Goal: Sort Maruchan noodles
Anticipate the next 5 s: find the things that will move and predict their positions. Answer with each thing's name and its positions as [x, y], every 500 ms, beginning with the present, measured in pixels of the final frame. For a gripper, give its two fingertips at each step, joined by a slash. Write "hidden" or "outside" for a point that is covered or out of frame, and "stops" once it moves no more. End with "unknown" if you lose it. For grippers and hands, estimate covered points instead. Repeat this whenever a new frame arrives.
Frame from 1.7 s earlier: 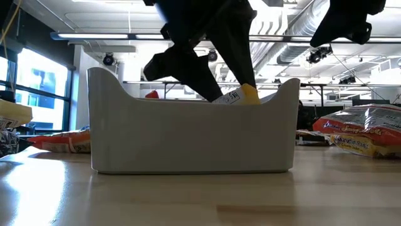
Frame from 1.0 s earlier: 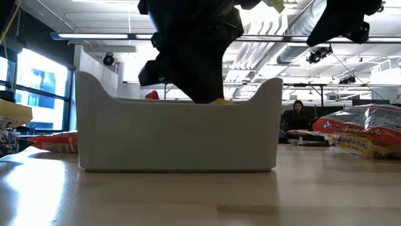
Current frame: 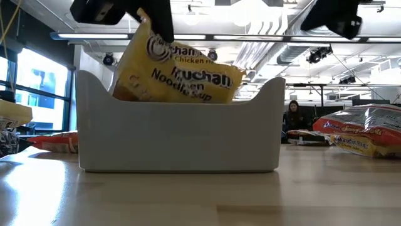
yellow Maruchan noodle packet: [174, 92] [174, 94] [174, 95] [174, 95] [174, 95] [174, 95] [174, 95] [174, 95] [174, 93] [174, 74] [167, 48]
robot's left gripper: [171, 43]/[171, 43] [174, 34]/[174, 34] outside [189, 34]/[208, 7] [182, 53]/[195, 28] [187, 66]/[192, 56] [182, 64]/[185, 55] [189, 75]/[198, 56] [183, 85]/[185, 80] [192, 41]/[192, 41] [178, 16]/[178, 16]
robot's right gripper: [302, 30]/[302, 30] outside/[249, 18] [244, 28]/[227, 54] [261, 12]/[246, 35] outside/[275, 13] outside/[278, 14] outside/[277, 15] stops

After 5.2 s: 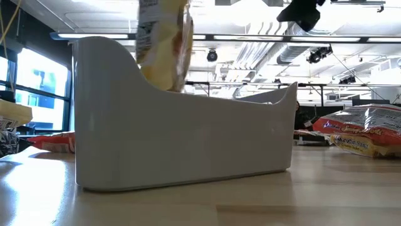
white plastic bin: [179, 129] [179, 129] [173, 129] [173, 127] [187, 113] [170, 102] [183, 111] [190, 119] [199, 124] [207, 129] [209, 131]
yellow Maruchan noodle packet: [163, 39] [164, 38] [142, 30] [135, 28] [135, 30] [132, 44] [124, 63] [130, 77] [147, 83] [164, 89] [165, 91]
robot's left gripper: [168, 14]/[168, 14] [165, 9]/[165, 9] outside outside outside [133, 22]/[133, 22] [119, 55]/[119, 55] [127, 66]/[127, 66] [117, 70]/[127, 64] [121, 57]/[122, 56] [194, 15]/[194, 15]
robot's right gripper: [287, 2]/[278, 21] [273, 66]/[277, 88] [221, 93]/[229, 105] [225, 116]/[232, 123] [236, 124]/[236, 124] [237, 121]/[237, 121] [249, 126]/[249, 126] [255, 129]/[255, 129] [267, 134]/[269, 135] [248, 128]/[267, 136] [243, 125]/[261, 133]

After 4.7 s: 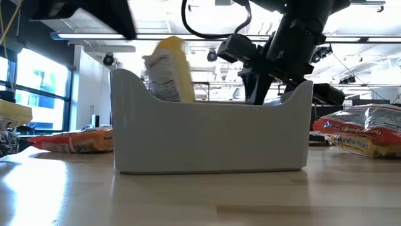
yellow Maruchan noodle packet: [170, 92] [161, 91] [151, 90] [143, 89] stops
red Maruchan noodle packet: [365, 124] [365, 124] [365, 124] [365, 124] [365, 124] [365, 124] [365, 124] [365, 124] [365, 124] [342, 104] [314, 80]
robot's left gripper: [134, 39]/[134, 39] [195, 37]/[195, 37] [131, 68]/[131, 68] [116, 37]/[116, 37] outside [155, 3]/[155, 3] [169, 13]/[169, 13] [177, 13]/[177, 13] [186, 30]/[186, 30] [187, 36]/[187, 36] [185, 36]/[185, 36]
robot's right gripper: [248, 128]/[267, 135] [244, 125]/[262, 133] [248, 123]/[265, 131] [251, 91]/[265, 99] [272, 35]/[274, 39] [350, 35]/[358, 47] [358, 61]/[371, 68] [369, 84]/[385, 96] [369, 95]/[385, 105] [362, 109]/[378, 118] [353, 109]/[359, 114]

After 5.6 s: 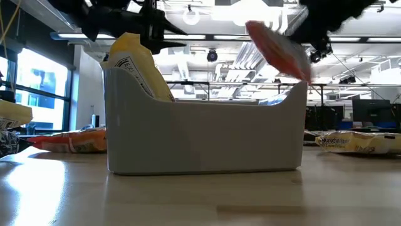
red Maruchan noodle packet: [280, 51] [266, 3] hidden hidden hidden [237, 2] [238, 2] [230, 2] [218, 1] [233, 6] [244, 5]
robot's left gripper: [186, 44]/[188, 36] [195, 13]/outside outside outside outside outside outside outside outside outside outside
robot's right gripper: [285, 44]/[285, 45] outside outside outside outside outside outside outside outside outside outside/[251, 21]

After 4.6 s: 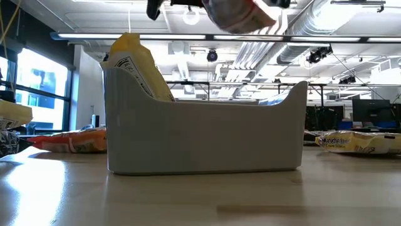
red Maruchan noodle packet: [237, 8] [246, 4] [242, 3] [239, 1] [238, 1] hidden hidden hidden hidden hidden hidden
robot's left gripper: [209, 2]/[209, 2] outside outside outside outside outside outside outside outside stops
robot's right gripper: outside outside/[250, 17] outside/[237, 11] outside/[245, 9] [248, 10]/[242, 31] outside/[239, 5] outside outside outside outside outside

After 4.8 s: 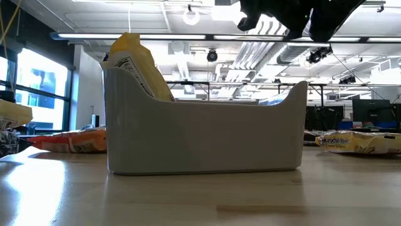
red Maruchan noodle packet: hidden hidden hidden hidden hidden hidden hidden [241, 1] [234, 2] [224, 1] [221, 0]
robot's right gripper: outside outside outside outside outside outside outside outside outside/[230, 3] outside outside

